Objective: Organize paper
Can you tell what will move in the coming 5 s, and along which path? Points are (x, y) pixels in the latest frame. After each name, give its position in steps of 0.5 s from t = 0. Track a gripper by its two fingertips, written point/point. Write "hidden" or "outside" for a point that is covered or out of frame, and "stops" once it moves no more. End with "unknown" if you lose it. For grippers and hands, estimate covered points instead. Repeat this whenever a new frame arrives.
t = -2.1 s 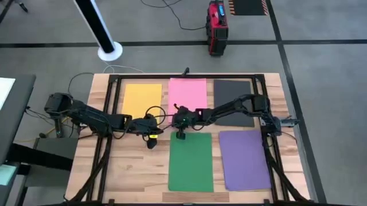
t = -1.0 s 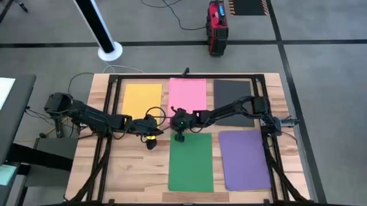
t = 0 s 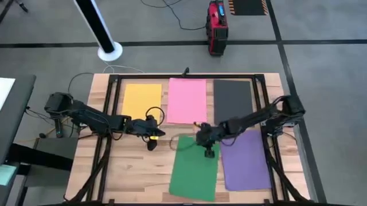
left gripper: (166, 134)/(166, 133) (165, 134)/(165, 133) (164, 134)/(164, 133) (164, 134)/(164, 132) (164, 131)/(164, 130) (165, 128)/(165, 127) (164, 129)/(164, 128) (163, 129)/(163, 127) (167, 125)/(167, 123) (173, 118)/(173, 117) (186, 116)/(186, 113)
right gripper: (197, 144)/(196, 141) (194, 146)/(193, 143) (194, 144)/(194, 141) (197, 137)/(197, 135) (201, 130)/(201, 127) (209, 127)/(209, 124) (217, 126)/(217, 122) (215, 126)/(215, 120) (215, 125)/(215, 119) (214, 123)/(214, 119) (213, 121)/(213, 118)

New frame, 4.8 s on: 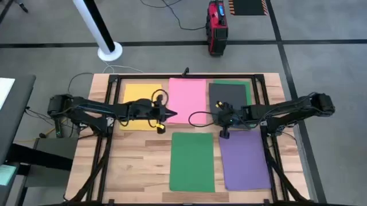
black paper sheet: (229, 106) (228, 106) (228, 106) (227, 107) (226, 107) (225, 108) (214, 115) (203, 122) (184, 133) (164, 144) (148, 153)
left gripper: (177, 114)/(177, 113) (198, 118)/(198, 113) (211, 120)/(211, 111) (213, 121)/(213, 111) (213, 120)/(213, 113) (213, 118)/(213, 116) (202, 121)/(203, 119) (192, 124)/(193, 122) (173, 134)/(173, 132) (152, 149)/(153, 148) (137, 162)/(138, 160)

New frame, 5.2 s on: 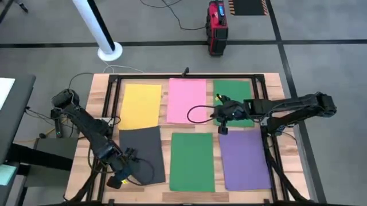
black paper sheet: (142, 156) (136, 160) (136, 162) (140, 163) (142, 164) (141, 165) (139, 165) (138, 164) stops
left gripper: (132, 166)/(132, 164) (126, 170)/(127, 168) (124, 173)/(127, 167) (127, 173)/(132, 162) (134, 167)/(138, 158) (137, 166)/(140, 159) (138, 165)/(140, 160) (138, 163)/(140, 159) (139, 162)/(140, 159) (141, 161)/(143, 158) (155, 157)/(156, 154)

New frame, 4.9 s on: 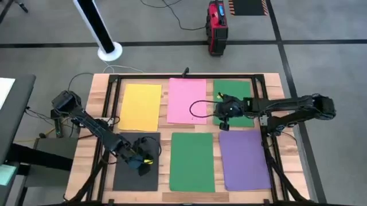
left gripper: (153, 160)/(154, 157) (167, 144)/(167, 142) (170, 129)/(170, 128) (170, 125)/(170, 123) (169, 124)/(169, 122) (168, 125)/(168, 123) (168, 125)/(168, 124) stops
right gripper: (213, 115)/(213, 112) (214, 120)/(214, 117) (214, 122)/(214, 119) (218, 126)/(218, 120) (217, 128)/(217, 120) (215, 128)/(215, 119) stops

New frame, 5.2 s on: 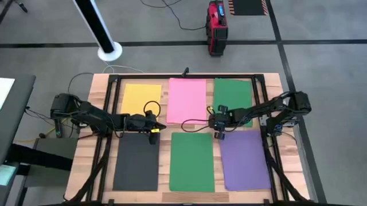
green paper sheet: (233, 102) (232, 103) (230, 106) (216, 124) (205, 141) (193, 154) (191, 157) stops
left gripper: (167, 128)/(167, 126) (167, 128)/(167, 126) (167, 127)/(167, 125) (166, 125)/(166, 123) (166, 124)/(166, 122) (166, 124)/(166, 122) (166, 124)/(166, 122) (166, 125)/(166, 123) (165, 128)/(165, 126) (166, 130)/(166, 127) (162, 140)/(163, 133)
right gripper: (213, 126)/(213, 119) (213, 124)/(214, 121) (210, 122)/(210, 120) (201, 136)/(200, 134) (191, 154)/(191, 152) (179, 169)/(178, 166) (178, 172)/(177, 170) (178, 174)/(177, 171) (182, 175)/(179, 169) (197, 171)/(194, 163) (208, 169)/(204, 161)

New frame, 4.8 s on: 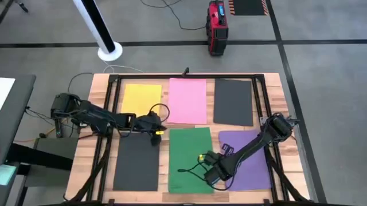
green paper sheet: (191, 163) (191, 163) (191, 163) (191, 163) (190, 164) (189, 165) (188, 166) (188, 166) (188, 167) (186, 169) (187, 170)
green paper sheet: (191, 157) (191, 157) (191, 157) (191, 157) (191, 157) (189, 160) (189, 160) (189, 160) (188, 161) (187, 165) (187, 166)
left gripper: (165, 132)/(166, 127) (159, 150)/(161, 140) (162, 158)/(166, 147) (167, 160)/(170, 149) (168, 160)/(171, 149) (168, 158)/(171, 148) (170, 147)/(172, 138) (171, 138)/(174, 131) (172, 135)/(174, 130) (171, 140)/(173, 134) (173, 138)/(175, 134)
right gripper: (206, 169)/(203, 161) (209, 169)/(205, 161) (209, 169)/(205, 161) (208, 169)/(205, 161) (206, 170)/(202, 162) (204, 169)/(201, 162) (202, 157)/(201, 149) (199, 144)/(199, 137) (197, 137)/(196, 131) (196, 140)/(195, 134) (195, 142)/(195, 137)

